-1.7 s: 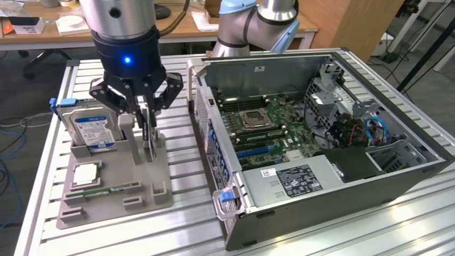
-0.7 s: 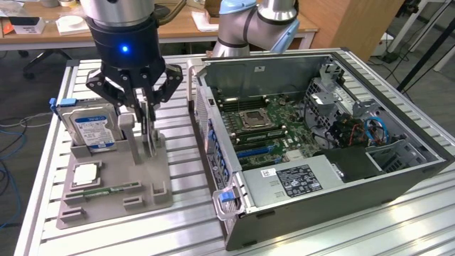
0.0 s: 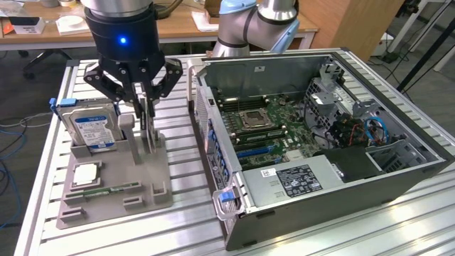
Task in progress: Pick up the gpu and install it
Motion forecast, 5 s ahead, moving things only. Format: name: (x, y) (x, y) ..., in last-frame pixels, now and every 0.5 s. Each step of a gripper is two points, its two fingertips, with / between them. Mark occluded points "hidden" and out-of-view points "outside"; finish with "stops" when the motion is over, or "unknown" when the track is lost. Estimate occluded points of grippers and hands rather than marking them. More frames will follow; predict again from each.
graphics card: (146, 120) (145, 118) (145, 115) (144, 112) (144, 109) (143, 106) (143, 103) (144, 103) (146, 102) stops
gripper: (151, 115)/(141, 116) (151, 112)/(141, 113) (150, 110)/(140, 110) (150, 107)/(139, 108) (149, 103)/(139, 104) (148, 99)/(138, 100) (148, 97)/(137, 98) (148, 97)/(137, 98) (150, 97)/(139, 97) (152, 96)/(141, 97) (155, 96)/(144, 97)

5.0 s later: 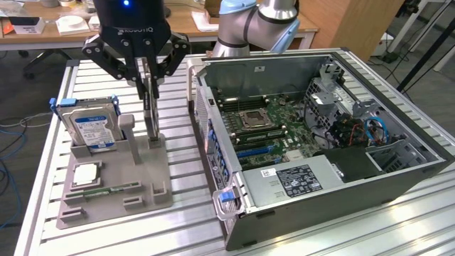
graphics card: (149, 102) (150, 101) (151, 101) (151, 101) (152, 101) (153, 101) (154, 100) (157, 100) (160, 99) (163, 98) (166, 98)
gripper: (155, 96)/(144, 97) (156, 96)/(146, 97) (156, 96)/(146, 97) (157, 96)/(146, 97) (158, 96)/(148, 97) (158, 96)/(148, 97) (160, 95)/(149, 96) (162, 95)/(151, 96) (165, 95)/(154, 96) (168, 95)/(158, 96) (170, 94)/(160, 95)

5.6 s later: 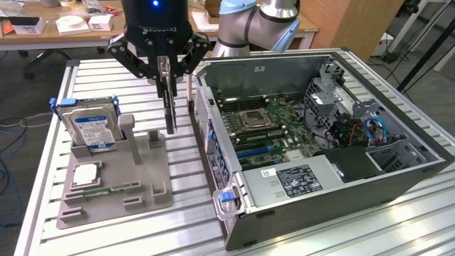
graphics card: (168, 97) (169, 97) (170, 97) (172, 97) (174, 97) (176, 97) (178, 97) (179, 96) (181, 96) (185, 96) (190, 95)
gripper: (173, 94)/(162, 95) (174, 94)/(164, 95) (176, 94)/(166, 95) (176, 94)/(166, 95) (178, 94)/(168, 95) (180, 93)/(170, 94) (182, 93)/(172, 94) (182, 93)/(172, 94) (184, 93)/(174, 94) (188, 93)/(178, 93) (192, 92)/(183, 93)

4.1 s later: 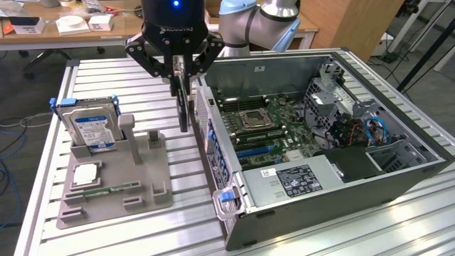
graphics card: (181, 96) (186, 95) (191, 95) (196, 95) (198, 94) (198, 94) (198, 94) (199, 94) (200, 94) (201, 94) (204, 94)
gripper: (185, 93)/(175, 94) (189, 92)/(179, 93) (193, 92)/(184, 93) (197, 92)/(188, 92) (200, 91)/(191, 92) (200, 91)/(191, 92) (200, 91)/(191, 92) (200, 91)/(191, 92) (201, 91)/(191, 92) (201, 91)/(191, 92) (206, 91)/(196, 91)

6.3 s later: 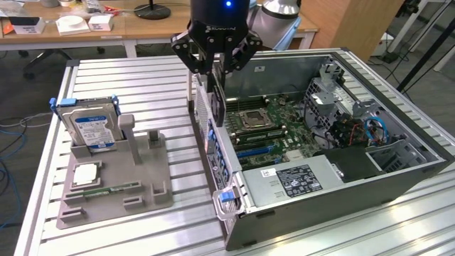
graphics card: (217, 92) (220, 92) (223, 92) (226, 92) (229, 91) (232, 91) (236, 91) (239, 90) (242, 90) (245, 89) (249, 89)
gripper: (218, 89)/(209, 90) (222, 89)/(212, 90) (224, 89)/(215, 89) (228, 88)/(219, 89) (231, 88)/(222, 89) (234, 88)/(225, 89) (237, 87)/(228, 88) (240, 87)/(231, 88) (243, 87)/(234, 88) (246, 87)/(237, 87) (249, 86)/(240, 87)

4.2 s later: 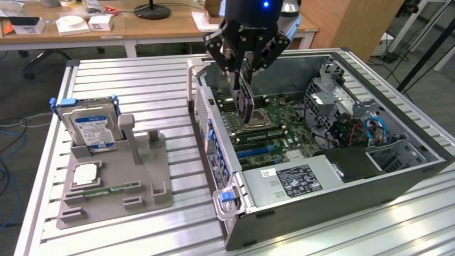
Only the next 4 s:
graphics card: (243, 90) (247, 89) (250, 89) (253, 88) (256, 88) (259, 88) (262, 87) (265, 87) (268, 87)
gripper: (244, 87)/(235, 87) (247, 86)/(238, 87) (250, 86)/(242, 87) (253, 86)/(245, 86) (257, 85)/(248, 86) (260, 85)/(252, 86) (263, 85)/(255, 85) (266, 84)/(257, 85) (268, 84)/(260, 85)

